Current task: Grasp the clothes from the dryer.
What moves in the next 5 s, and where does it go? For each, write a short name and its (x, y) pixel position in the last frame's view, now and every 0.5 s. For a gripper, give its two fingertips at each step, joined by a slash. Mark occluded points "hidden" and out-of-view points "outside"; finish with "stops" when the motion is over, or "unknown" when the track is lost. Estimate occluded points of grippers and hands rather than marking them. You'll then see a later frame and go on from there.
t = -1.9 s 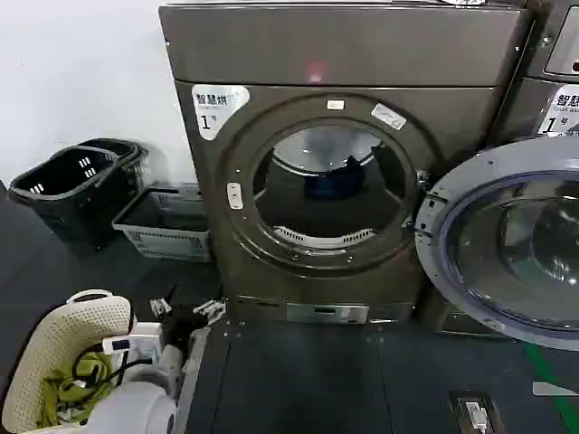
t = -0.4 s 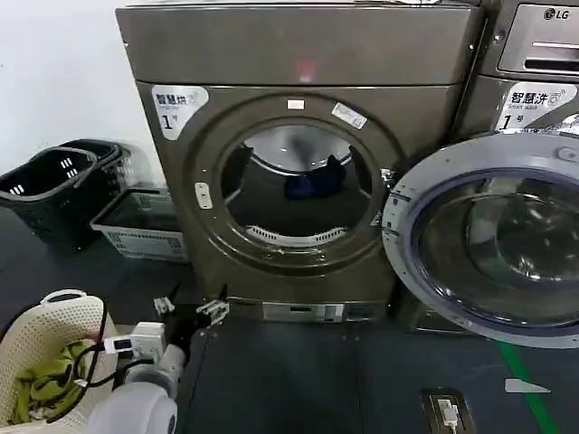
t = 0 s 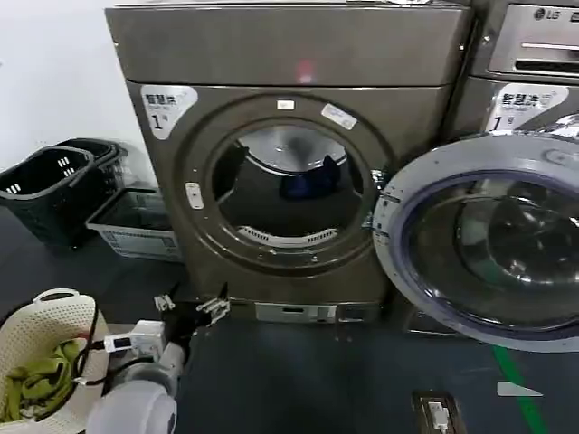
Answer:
dark blue garment: (311, 181) (302, 181) (290, 181) (290, 182) (290, 183) (289, 187) (287, 195) (285, 203) (282, 211) (280, 220) (276, 231)
robot gripper: (179, 282)/(226, 283) (181, 281)/(228, 283) (184, 280)/(230, 283) (189, 280)/(234, 285) (194, 279)/(239, 286) (198, 279)/(243, 288) (202, 281)/(246, 288) stops

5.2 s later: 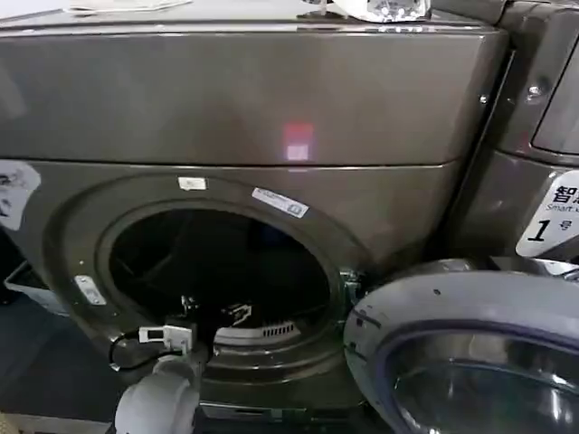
robot gripper: (203, 282)/(248, 290) (203, 282)/(248, 290) (203, 282)/(248, 291) (206, 281)/(250, 290) (211, 277)/(251, 285) (215, 259)/(250, 266) (218, 246)/(249, 253) (219, 240)/(249, 246) (222, 234)/(250, 240) (224, 232)/(250, 237) (225, 231)/(251, 236)

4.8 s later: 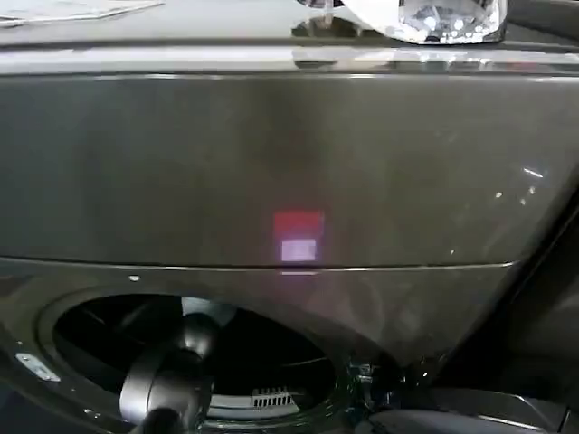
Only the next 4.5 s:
robot gripper: (224, 231)/(251, 236) (226, 231)/(251, 236) (228, 231)/(252, 236) (235, 233)/(247, 235) (238, 233)/(243, 235) (237, 231)/(241, 233) (234, 233)/(238, 235) (231, 237)/(235, 239) stops

